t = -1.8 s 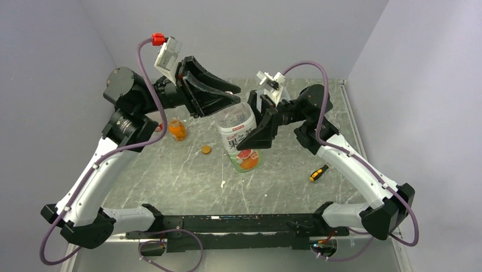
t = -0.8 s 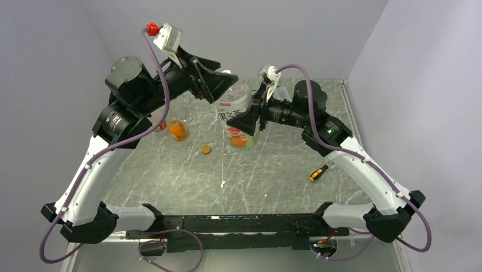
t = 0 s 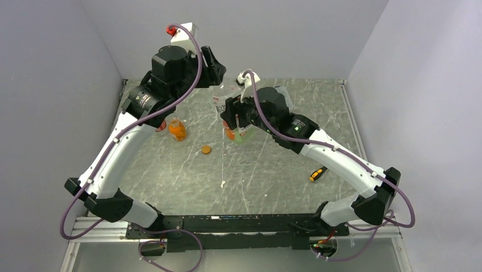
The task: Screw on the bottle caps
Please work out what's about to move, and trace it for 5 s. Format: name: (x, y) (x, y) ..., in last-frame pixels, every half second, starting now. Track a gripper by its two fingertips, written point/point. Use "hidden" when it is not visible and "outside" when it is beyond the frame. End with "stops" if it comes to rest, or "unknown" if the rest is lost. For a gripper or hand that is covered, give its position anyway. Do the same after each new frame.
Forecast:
large clear juice bottle: (232, 111) (232, 111) (232, 112) (231, 118) (231, 130) (232, 126) (238, 115) (238, 116) (240, 115) (246, 111) (255, 112)
robot's left gripper: (210, 69)/(225, 68) (214, 71)/(227, 70) (219, 72)/(225, 72) (224, 78)/(230, 80) (236, 88)/(237, 94) (226, 76)/(237, 91) (217, 69)/(232, 74) (220, 78)/(235, 82) (227, 81)/(235, 83) (238, 81)/(242, 82) (250, 82)/(255, 84)
robot's right gripper: (222, 114)/(236, 106) (221, 114)/(235, 106) (221, 116)/(234, 107) (223, 129)/(228, 118) (227, 143)/(222, 130) (226, 137)/(228, 122) (230, 124)/(239, 113) (230, 123)/(241, 113) (231, 122)/(243, 113) (236, 122)/(250, 113) (265, 120)/(289, 116)

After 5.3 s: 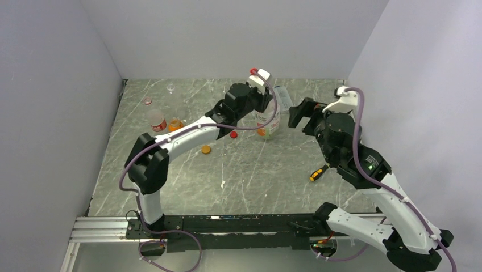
large clear juice bottle: (267, 120) (279, 119) stops
robot's left gripper: (268, 93)/(272, 96) (282, 100)/(286, 104) (286, 98)/(290, 101) (285, 97)/(292, 104) (281, 94)/(295, 107) (275, 86)/(292, 101) (202, 69)/(226, 74) (134, 106)/(150, 102) (138, 106)/(151, 102) (140, 104)/(152, 100) (142, 101)/(151, 98)
robot's right gripper: (292, 107)/(318, 112) (304, 86)/(330, 93) (303, 89)/(328, 95) (303, 90)/(328, 96) (303, 90)/(328, 96) (303, 90)/(328, 96) (289, 100)/(312, 103) (261, 111)/(284, 110) stops

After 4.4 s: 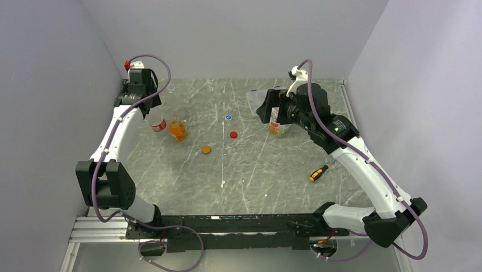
small clear bottle with red label: (156, 119) (154, 118) (152, 117) (176, 123) (207, 131) (228, 135) (231, 135) (243, 129) (273, 126) (277, 128) (278, 129)
robot's left gripper: (140, 104)/(152, 101) (142, 101)/(151, 98) (140, 98)/(147, 97) (170, 106)/(176, 105) (204, 108)/(208, 109) (213, 107)/(217, 108) (217, 105)/(221, 106) (205, 92)/(221, 96) (208, 111)/(224, 114) (226, 130)/(236, 133) (229, 132)/(238, 134)
robot's right gripper: (258, 110)/(281, 109) (258, 111)/(281, 109) (254, 112)/(276, 109) (232, 127)/(248, 114) (215, 144)/(229, 128) (217, 143)/(232, 128) (220, 143)/(231, 131) (234, 135)/(242, 129) (265, 130)/(274, 128) (267, 132)/(277, 130) (268, 133)/(278, 131)

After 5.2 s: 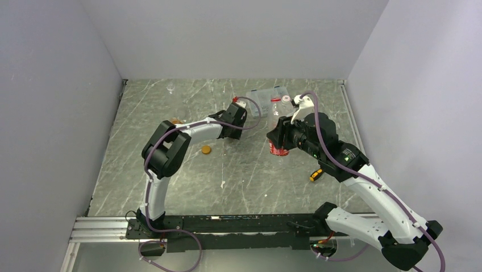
small clear bottle with red label: (278, 129) (269, 138) (257, 148) (249, 151) (244, 152) (245, 151) (245, 151) (246, 150) (246, 150) stops
red bottle cap: hidden hidden (217, 108) (220, 116) (222, 124) (223, 124) (224, 125) (225, 124) (227, 122) (228, 119) (228, 117)
robot's left gripper: (229, 132)/(237, 135) (232, 132)/(236, 133) (218, 105)/(221, 105) (220, 115)/(222, 115) (224, 121)/(226, 121) (226, 122)/(228, 122) (227, 122)/(229, 122) (229, 121)/(231, 121) (229, 121)/(231, 121) (232, 115)/(234, 115) (231, 115)/(233, 115)
robot's right gripper: (268, 134)/(278, 131) (268, 135)/(277, 131) (250, 154)/(257, 148) (242, 158)/(248, 151) (238, 158)/(245, 151) (239, 157)/(245, 150) (241, 157)/(247, 149) (241, 157)/(248, 149) (241, 156)/(247, 148) (241, 151)/(248, 144) (240, 152)/(246, 145)

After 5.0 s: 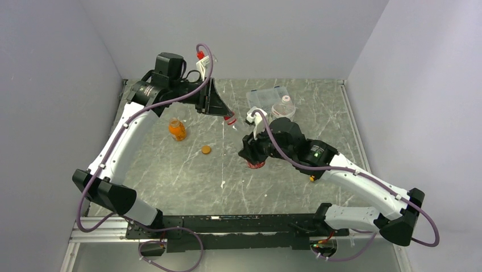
small clear bottle with red label: (246, 146) (244, 144) (242, 141) (240, 139) (238, 136) (236, 134) (235, 134) (236, 134) (235, 136) (233, 137) (232, 139)
red bottle cap: (228, 117) (229, 114) (229, 111) (227, 108) (225, 105) (224, 105) (224, 107) hidden hidden hidden (222, 114)
robot's left gripper: (231, 114)/(233, 115) (229, 112)/(231, 113) (230, 116)/(233, 117) (227, 113)/(231, 116) (226, 111)/(230, 114) (224, 108)/(229, 112) (222, 106)/(228, 111) (226, 107)/(230, 109) (229, 108)/(233, 109) (227, 110)/(231, 111) (225, 113)/(230, 114)
robot's right gripper: (239, 152)/(246, 145) (237, 151)/(243, 143) (234, 148)/(241, 140) (232, 144)/(239, 137) (230, 142)/(237, 135) (229, 141)/(236, 133) (228, 140)/(235, 133) (228, 140)/(235, 134) (229, 142)/(235, 136) (226, 144)/(232, 137) (225, 146)/(231, 139)

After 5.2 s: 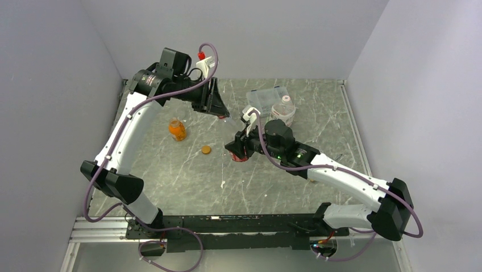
small clear bottle with red label: (231, 140) (230, 142) (229, 143) (229, 146) (245, 144) (255, 144) (256, 145) (257, 145) (258, 145) (258, 150) (258, 154)
red bottle cap: (221, 116) (218, 117) (216, 118) (213, 137) (213, 147) (213, 145) (212, 145) (213, 144) (222, 141) (236, 141) (242, 153)
robot's left gripper: (224, 114)/(229, 115) (221, 115)/(228, 116) (219, 114)/(227, 115) (221, 110)/(229, 110) (194, 118)/(207, 116) (201, 139)/(207, 138) (207, 146)/(210, 146) (208, 142)/(211, 142) (218, 144)/(218, 144) (235, 143)/(235, 143) (245, 156)/(245, 156)
robot's right gripper: (226, 146)/(232, 139) (224, 147)/(230, 140) (223, 149)/(229, 142) (223, 153)/(229, 147) (236, 151)/(243, 147) (247, 149)/(255, 146) (249, 150)/(256, 147) (250, 150)/(258, 147) (250, 149)/(258, 147) (250, 156)/(258, 153) (250, 163)/(258, 161)

